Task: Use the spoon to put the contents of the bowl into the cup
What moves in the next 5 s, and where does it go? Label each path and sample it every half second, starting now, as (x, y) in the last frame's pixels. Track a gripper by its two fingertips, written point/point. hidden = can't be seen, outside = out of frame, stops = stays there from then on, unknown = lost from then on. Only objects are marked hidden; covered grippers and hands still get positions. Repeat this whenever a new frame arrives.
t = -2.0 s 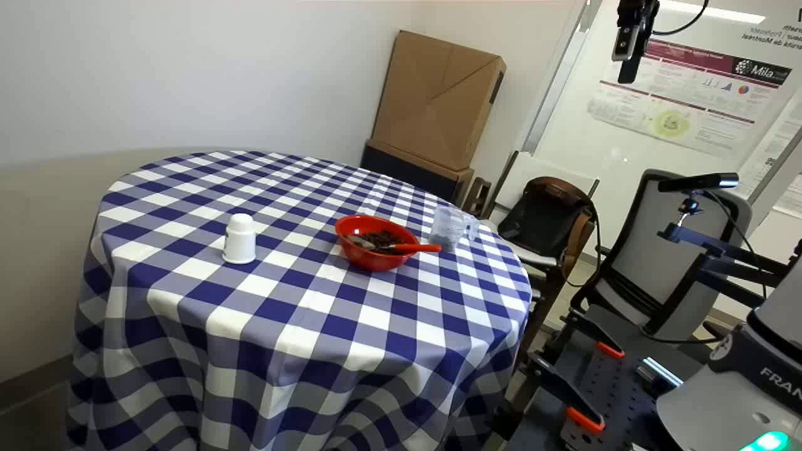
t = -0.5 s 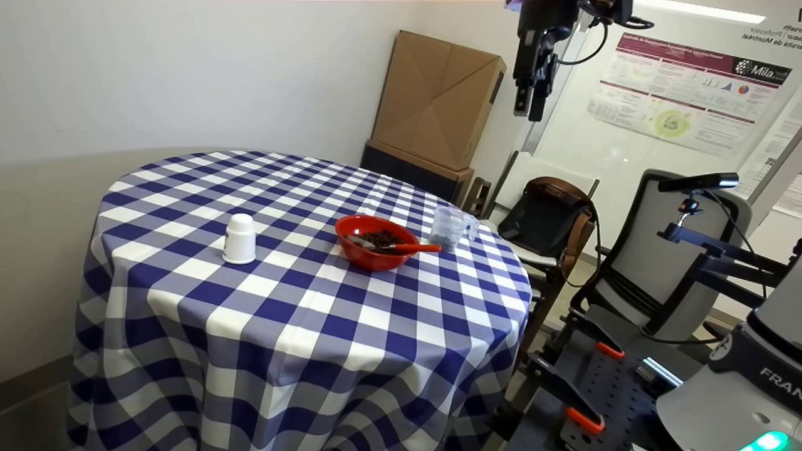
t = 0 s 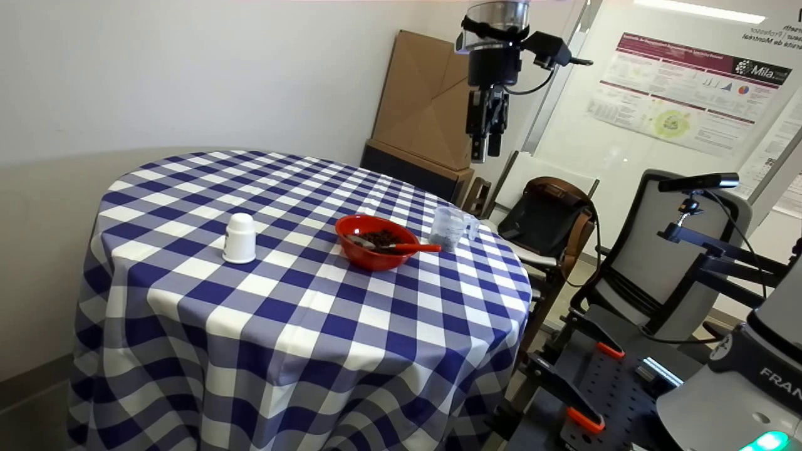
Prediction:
gripper: (493, 156)/(477, 163) (472, 178)/(456, 188) (457, 195)/(440, 209) (445, 213)/(427, 229) (435, 225)/(415, 241) (433, 234)/(413, 252) (438, 236)/(420, 254) (443, 236)/(428, 253) (437, 243)/(428, 253) stops

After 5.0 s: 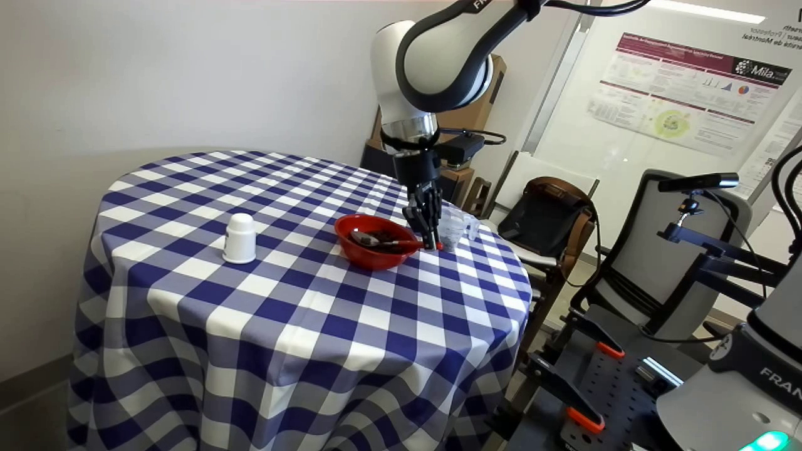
metal spoon with red handle: (395, 243) (405, 241) (408, 241) (414, 243) (418, 247) (421, 251) (420, 251) (420, 251) (419, 248) (417, 241) (415, 226)
red bowl of dark beans: (376, 243) (383, 243) (385, 244) (389, 245) stops
gripper: (434, 246)/(431, 250) (444, 240)/(442, 245) (447, 236)/(446, 242) (454, 235)/(454, 241) (458, 237)/(458, 244) (456, 241)/(457, 248) (458, 243)/(458, 249) (460, 245)/(459, 251) (458, 248)/(456, 252) (455, 241)/(453, 245) (457, 228)/(455, 231)

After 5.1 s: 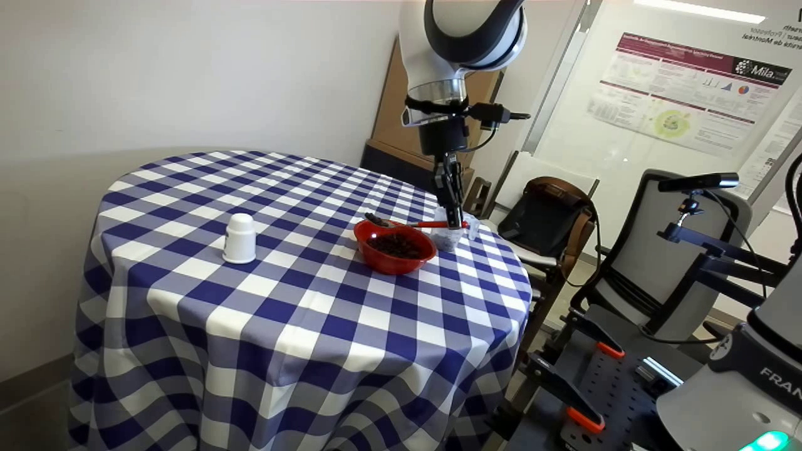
metal spoon with red handle: (415, 224) (425, 201) (445, 188) (465, 187) (477, 191) (483, 196) (491, 197) (497, 197) (499, 195) (497, 192) (493, 190)
gripper: (457, 225)/(455, 228) (464, 205)/(461, 207) (484, 192)/(480, 193) (502, 192)/(499, 193) (512, 194)/(508, 195) (518, 199)/(514, 201) (528, 200)/(524, 202) (532, 199)/(529, 202) (535, 196)/(532, 199) (531, 191)/(529, 194) (526, 189)/(524, 194)

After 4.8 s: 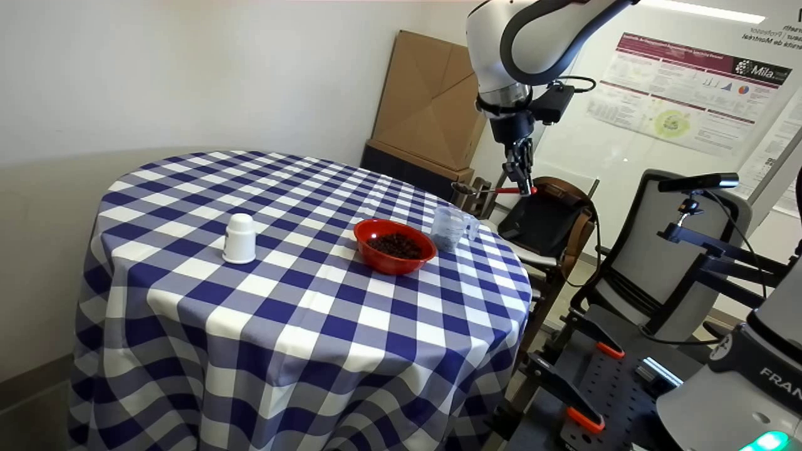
metal spoon with red handle: (494, 190) (493, 190) (493, 192) (493, 194) (487, 191) (484, 190) (487, 205) (468, 199) (451, 209) (437, 224) (425, 236)
gripper: (528, 190)/(525, 194) (526, 188)/(524, 193) (527, 188)/(525, 194) (527, 191)/(526, 197) (522, 188)/(521, 195) (518, 186)/(517, 193) (523, 201)/(522, 207) (506, 194)/(505, 200) (493, 204)/(493, 209) (474, 221)/(473, 226) (464, 232)/(463, 237)

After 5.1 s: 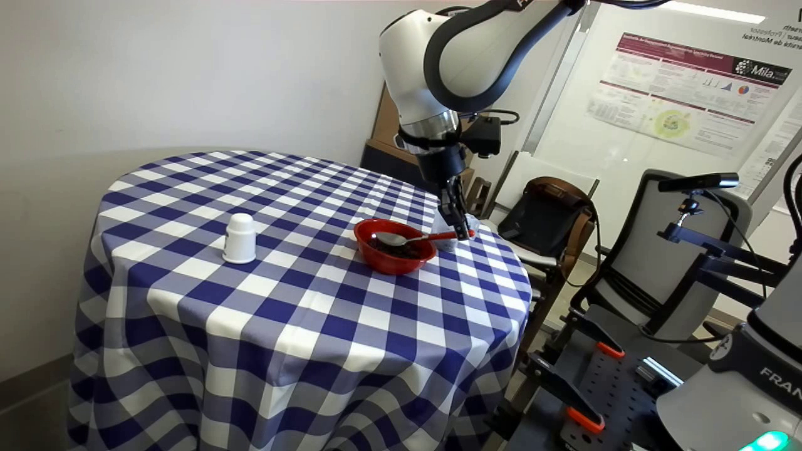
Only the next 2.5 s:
gripper: (464, 233)/(463, 238) (464, 241)/(463, 247) (464, 235)/(461, 250) (459, 214)/(452, 231) (474, 155)/(463, 163) (504, 136)/(488, 138)

